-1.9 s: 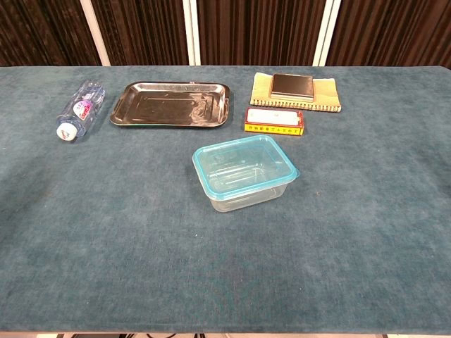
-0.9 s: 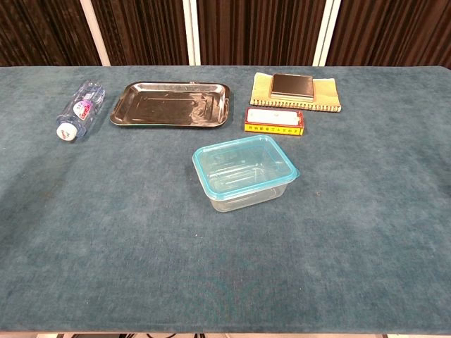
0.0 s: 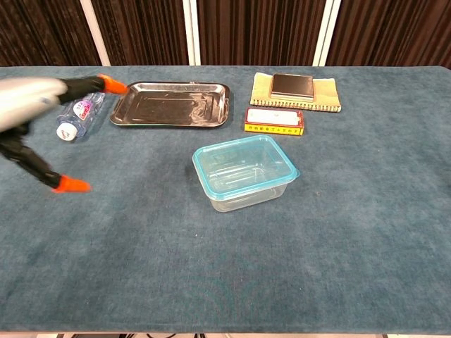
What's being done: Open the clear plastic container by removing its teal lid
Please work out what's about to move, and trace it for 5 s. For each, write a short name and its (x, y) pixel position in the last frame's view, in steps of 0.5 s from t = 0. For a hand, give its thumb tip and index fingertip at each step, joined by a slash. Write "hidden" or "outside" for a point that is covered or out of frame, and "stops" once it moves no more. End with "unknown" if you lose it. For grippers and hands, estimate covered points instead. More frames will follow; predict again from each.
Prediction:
clear plastic container: (245, 175) (245, 175) (245, 175) (246, 165) (241, 155) (238, 154) (238, 154) (240, 153) (254, 147) (258, 149) (261, 159)
teal plastic lid: (245, 166) (245, 166) (245, 166) (246, 156) (241, 146) (239, 146) (239, 146) (241, 145) (255, 139) (259, 142) (263, 152)
left robot hand: (90, 187)/(128, 90) (172, 204)/(202, 112) (214, 213)/(235, 127) (223, 193)/(238, 111) (214, 171)/(222, 93) (210, 176)/(219, 105) (217, 174)/(229, 108) (225, 175)/(236, 113) (243, 170)/(252, 106) (240, 173)/(258, 112) (240, 183)/(264, 122)

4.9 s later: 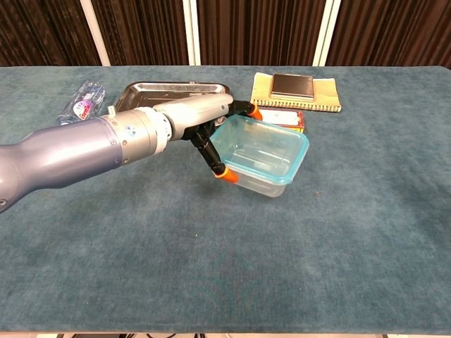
clear plastic container: (259, 156) (272, 172) (286, 188) (296, 194) (299, 196) (301, 197) (302, 197) (302, 194) stops
teal plastic lid: (260, 149) (274, 164) (288, 182) (298, 187) (302, 189) (303, 191) (303, 190) (303, 187) stops
left robot hand: (237, 180)/(261, 119) (250, 196)/(276, 132) (265, 212)/(289, 149) (275, 218)/(300, 155) (278, 220)/(302, 157) (279, 222)/(303, 158) (279, 222)/(302, 158) (278, 220)/(301, 157) (277, 218)/(299, 155) stops
right robot hand: outside (416, 221)/(390, 118) (387, 228)/(369, 129) (356, 236)/(344, 140) (335, 237)/(329, 144) (321, 235)/(320, 145) (325, 229)/(327, 139) (331, 225)/(334, 135) (338, 225)/(341, 137) (339, 225)/(343, 137) (332, 220)/(342, 134)

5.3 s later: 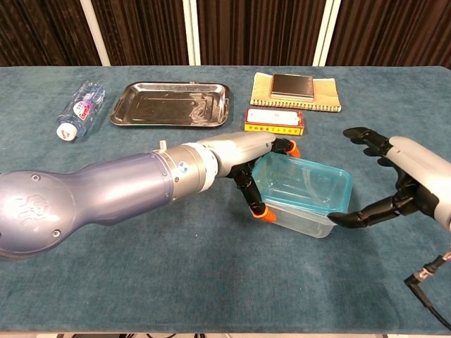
clear plastic container: (300, 194) (302, 189) (300, 189) (308, 202) (307, 194) (304, 195) (301, 195) (300, 194) (296, 203) stops
teal plastic lid: (302, 183) (304, 176) (303, 177) (309, 180) (309, 171) (309, 166) (311, 155) (316, 142) (335, 132) (356, 127) (362, 136)
left robot hand: (275, 220)/(299, 156) (280, 213)/(300, 150) (279, 211)/(302, 151) (285, 224)/(306, 162) (284, 216)/(304, 154) (278, 211)/(302, 143) (270, 200)/(297, 126) (248, 161)/(276, 84) (223, 133)/(251, 54) (180, 110)/(209, 24) (133, 108)/(164, 14)
right robot hand: (328, 215)/(344, 132) (330, 208)/(343, 121) (328, 211)/(335, 114) (325, 196)/(338, 99) (319, 188)/(326, 108) (327, 180)/(331, 157) (338, 163)/(340, 156) (342, 142)/(345, 134) (349, 124)/(350, 118) (373, 109)/(378, 59) (404, 87)/(420, 20)

